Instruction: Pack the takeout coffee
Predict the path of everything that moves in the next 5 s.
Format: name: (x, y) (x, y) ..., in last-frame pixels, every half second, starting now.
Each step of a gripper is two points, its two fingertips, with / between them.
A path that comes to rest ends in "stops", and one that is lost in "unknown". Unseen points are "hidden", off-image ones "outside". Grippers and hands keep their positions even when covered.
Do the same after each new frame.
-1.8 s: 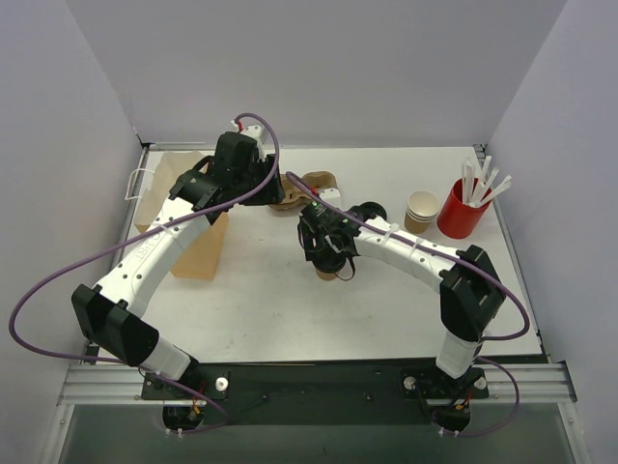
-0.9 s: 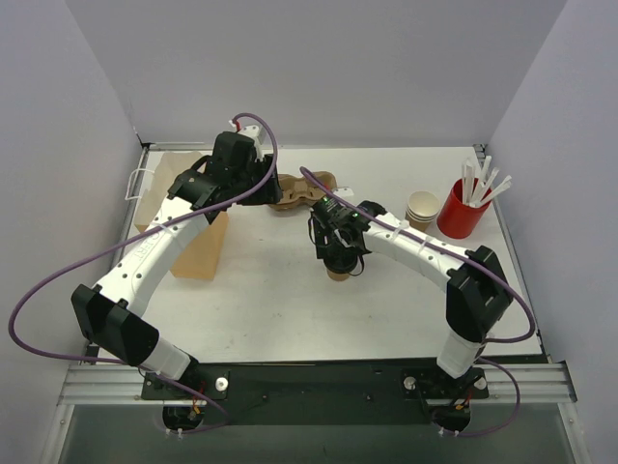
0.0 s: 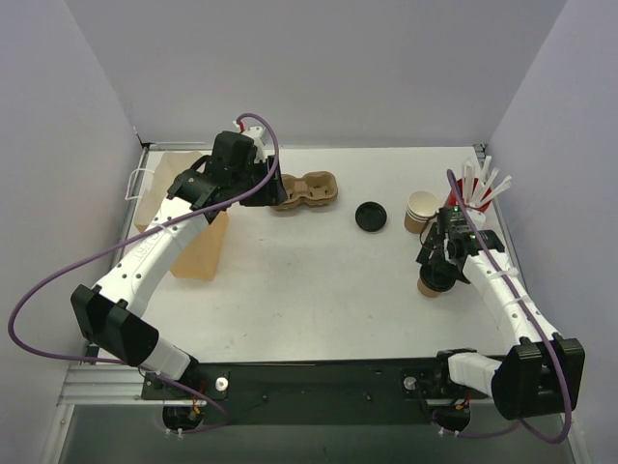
robot's left gripper: (267, 197)/(287, 197) (266, 197)/(287, 197) (266, 197)/(286, 196) (269, 191)/(287, 191) (272, 186)/(286, 185) (261, 184)/(273, 184) (258, 187)/(270, 186) (261, 192)/(273, 191) stops
robot's right gripper: (428, 265)/(453, 275) (432, 264)/(459, 277) (432, 260)/(462, 275) (407, 223)/(437, 232) (348, 182)/(363, 185) (337, 180)/(349, 181) (328, 177)/(339, 177) (329, 186)/(338, 186) (328, 185)/(335, 185) stops

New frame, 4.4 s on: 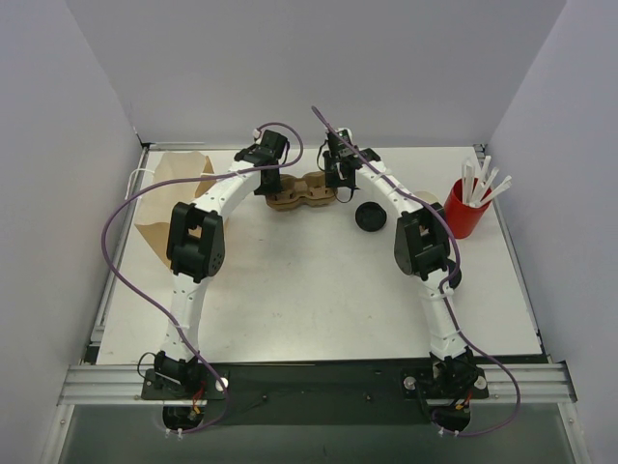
cardboard cup carrier: (301, 189) (301, 189) (301, 189) (304, 200) (316, 231) (327, 262) (332, 278) stops
robot's left gripper: (263, 194)/(272, 193) (264, 193)/(270, 193) (265, 192)/(270, 192) (266, 186)/(270, 187) (270, 184)/(274, 184) (289, 233)/(292, 233) (287, 270)/(308, 269) (262, 225)/(286, 222) (247, 224)/(271, 220) (241, 220)/(265, 216) (216, 199)/(240, 193)
robot's right gripper: (330, 183)/(334, 183) (332, 183)/(333, 183) (332, 183)/(333, 183) (333, 176)/(334, 176) (340, 178)/(341, 177) (367, 224)/(372, 225) (356, 258)/(373, 259) (330, 272)/(353, 274) (322, 278)/(345, 278) (321, 284)/(340, 283) (327, 282)/(337, 281)

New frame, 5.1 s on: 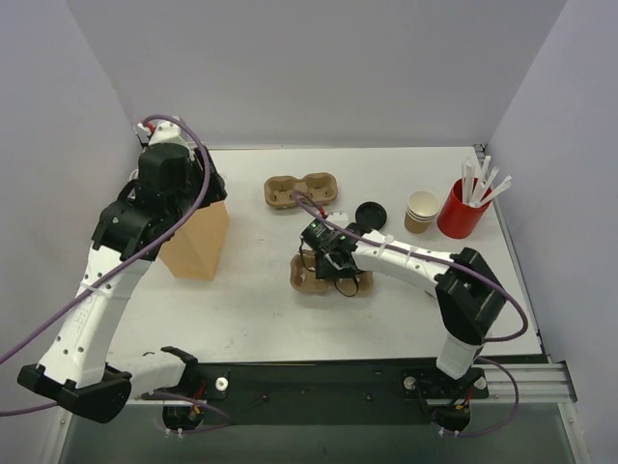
cardboard cup carrier: (331, 275) (340, 255) (344, 254) (348, 251) (358, 238) (368, 236) (351, 243) (317, 252) (301, 259) (293, 262) (300, 268)
brown paper bag: (183, 216) (184, 216) (185, 216) (191, 216) (219, 216) (250, 227) (266, 241) (270, 252) (275, 256) (284, 259) (294, 267)
robot's left gripper: (197, 188)/(222, 181) (144, 172)/(166, 167) (136, 186)/(159, 183) (144, 191)/(158, 190) (182, 183)/(182, 183) (252, 202)/(252, 202) (266, 220)/(266, 220) (272, 226)/(272, 226) (277, 230)/(277, 230) (278, 233)/(278, 233) (286, 235)/(286, 235)
robot's right gripper: (327, 275)/(337, 274) (335, 259)/(345, 259) (338, 259)/(348, 258) (340, 256)/(350, 256) (344, 245)/(354, 245) (367, 227)/(377, 226) (345, 241)/(353, 236) (311, 248)/(315, 241) (294, 259)/(296, 251) (286, 265)/(289, 259) (295, 270)/(301, 262)

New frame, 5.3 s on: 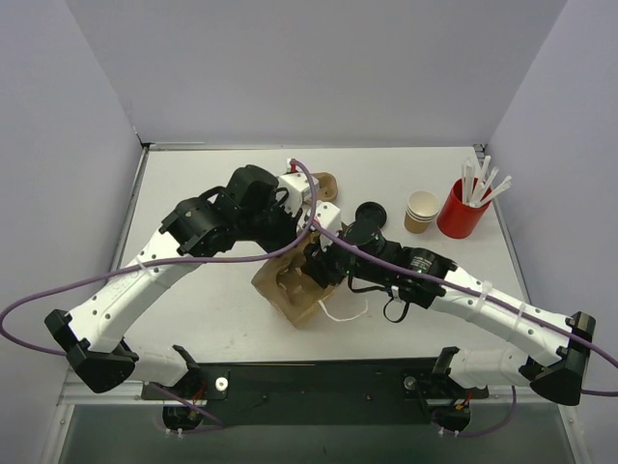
cardboard cup carrier: (304, 272) (310, 275) (314, 279) stops
brown paper bag: (300, 273) (309, 275) (315, 278) (316, 281) (316, 282) (317, 282) (317, 281) (316, 280) (315, 278) stops
robot's left gripper: (296, 243)/(296, 243) (306, 243)/(306, 243) (304, 246)/(306, 247) (290, 240)/(303, 245) (282, 245)/(295, 253) (283, 249)/(296, 260) (280, 251)/(293, 261) (284, 264)/(284, 264) (278, 256)/(278, 256) (275, 249)/(275, 249) (271, 247)/(271, 247)
robot's right gripper: (304, 265)/(310, 257) (313, 271)/(320, 262) (317, 276)/(324, 268) (317, 278)/(323, 270) (317, 282)/(323, 275) (316, 281)/(323, 274) (316, 282)/(323, 274) (315, 281)/(322, 274) (318, 284)/(325, 276) stops

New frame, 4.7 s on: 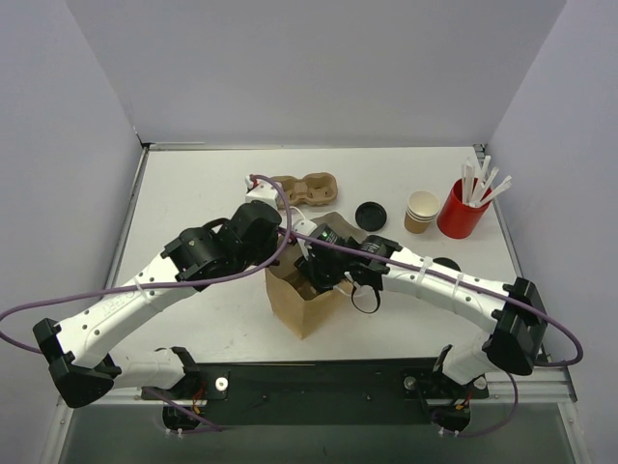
robot's right gripper: (317, 285)/(323, 278) (317, 289)/(323, 281) (320, 290)/(326, 282) (322, 289)/(328, 282) (320, 288)/(326, 281) (319, 288)/(325, 281) (319, 288)/(325, 281) (318, 289)/(326, 279) (320, 291)/(335, 274) (323, 288)/(342, 268) (325, 281)/(347, 261)

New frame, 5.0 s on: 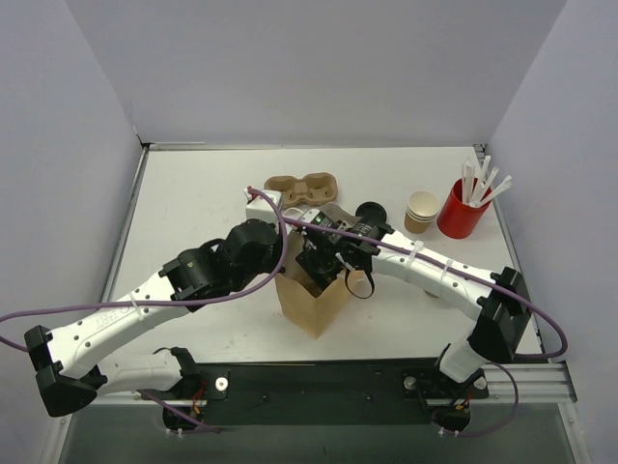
cardboard cup carrier: (318, 281) (324, 281) (328, 280) (330, 277) (331, 275) (330, 274) (328, 271) stops
brown paper bag: (319, 272) (323, 273) (326, 274) (328, 272) (329, 270) (328, 268) (327, 263) stops
robot's left gripper: (285, 249)/(285, 249) (289, 247)/(289, 247) (292, 251)/(292, 251) (294, 251)/(294, 251) (298, 251)/(298, 251) (295, 249)/(295, 249) (290, 249)/(290, 249) (292, 252)/(292, 252) (293, 253)/(293, 253) (290, 254)/(296, 254) (289, 222)/(303, 224)
robot's right gripper: (325, 282)/(346, 262) (323, 266)/(347, 247) (314, 243)/(341, 229) (310, 216)/(342, 211) (302, 194)/(335, 192) (297, 183)/(328, 184) (302, 144)/(334, 153) (350, 193)/(380, 200) (355, 228)/(375, 231) (351, 240)/(354, 240) (352, 237)/(352, 237)

